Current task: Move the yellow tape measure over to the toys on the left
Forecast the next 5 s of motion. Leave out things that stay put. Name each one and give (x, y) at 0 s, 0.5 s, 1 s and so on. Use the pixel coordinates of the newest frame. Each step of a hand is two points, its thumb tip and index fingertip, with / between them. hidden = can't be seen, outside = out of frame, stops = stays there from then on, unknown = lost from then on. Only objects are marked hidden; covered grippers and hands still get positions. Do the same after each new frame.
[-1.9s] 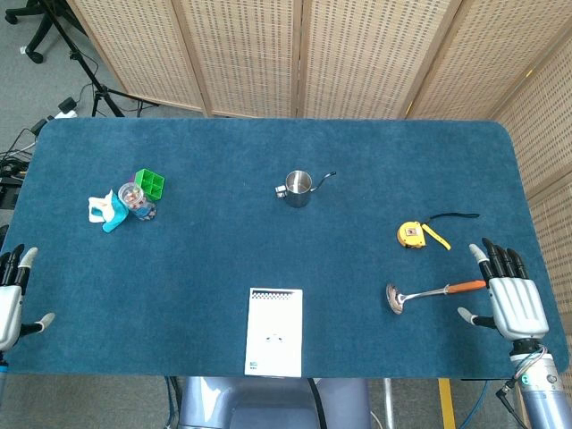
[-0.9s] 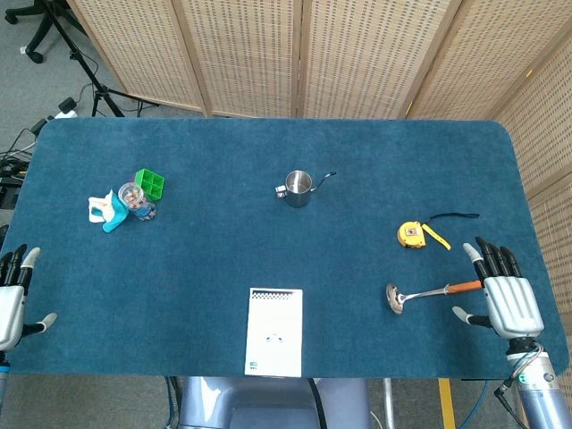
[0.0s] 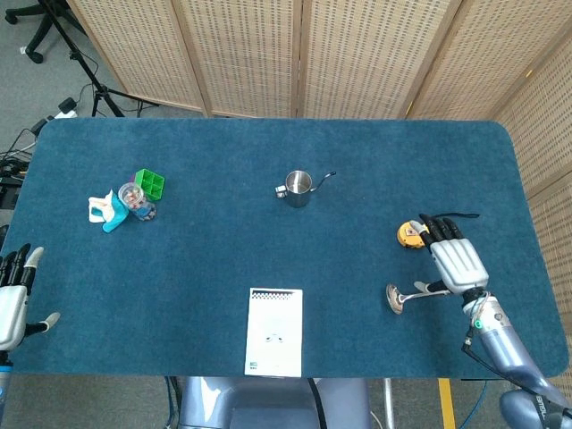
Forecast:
yellow tape measure: (412, 234) (412, 234) (412, 234) (412, 234) (411, 237) (411, 240) (404, 237) (387, 232) (339, 226) (283, 240) (262, 241)
left robot hand: (58, 315)/(42, 248) (63, 315)/(49, 250) stops
right robot hand: (416, 283)/(411, 222) (406, 256)/(399, 201) (415, 256)/(413, 206) (412, 257)/(411, 213) (412, 256)/(413, 220) (410, 255)/(416, 221) (404, 252)/(409, 219) (388, 248)/(392, 213) (341, 243)/(341, 205) (289, 257)/(283, 218) (266, 257)/(262, 219)

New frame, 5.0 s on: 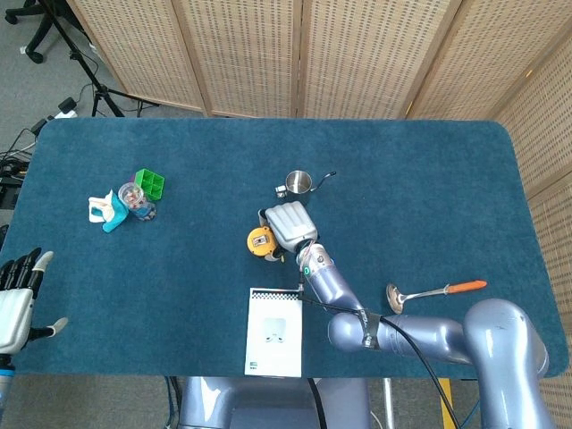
yellow tape measure: (262, 241) (249, 251) (262, 256) (270, 258) stops
left robot hand: (66, 319)/(52, 253) (69, 321)/(55, 254) (69, 321)/(55, 254) (71, 321)/(58, 254) (80, 323)/(69, 257) (109, 300)/(111, 233) (154, 271)/(172, 206) (209, 270)/(231, 211) (243, 272)/(263, 216) (257, 273)/(276, 219) (263, 275)/(281, 224)
right robot hand: (266, 257)/(262, 219) (255, 266)/(248, 226) (275, 264)/(263, 216) (324, 262)/(311, 207) (405, 285)/(409, 226) (449, 293)/(463, 232) (464, 289)/(484, 228) (478, 284)/(506, 223) (501, 281)/(543, 220) (509, 281)/(554, 220) (514, 281)/(561, 220)

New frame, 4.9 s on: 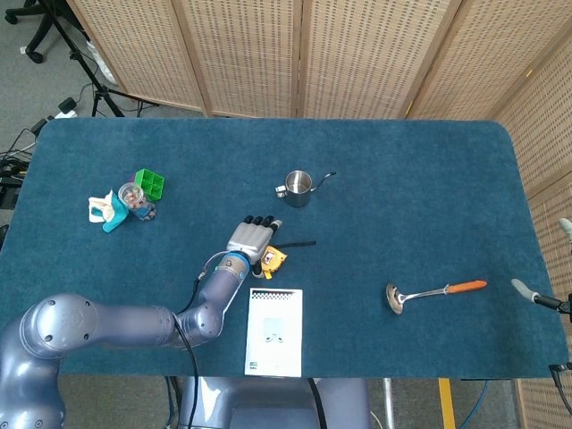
yellow tape measure: (270, 258) (271, 259) (269, 256) (265, 250) (242, 239) (214, 224) (190, 207) (183, 208) stops
left robot hand: (262, 275)/(281, 223) (266, 276)/(281, 231) (266, 273)/(279, 233) (261, 267)/(275, 229) (238, 258)/(251, 218) (211, 244)/(221, 202) (190, 226)/(195, 185) (183, 226)/(188, 185) (175, 227)/(182, 182) (180, 220)/(189, 169) (183, 216)/(195, 152)
right robot hand: (513, 281)/(560, 220) (516, 281)/(565, 220) (517, 280)/(566, 220) (515, 280)/(564, 220) (510, 281)/(557, 220) (505, 282)/(550, 221) (503, 282)/(547, 221) (503, 282)/(547, 220) (502, 282)/(546, 220) stops

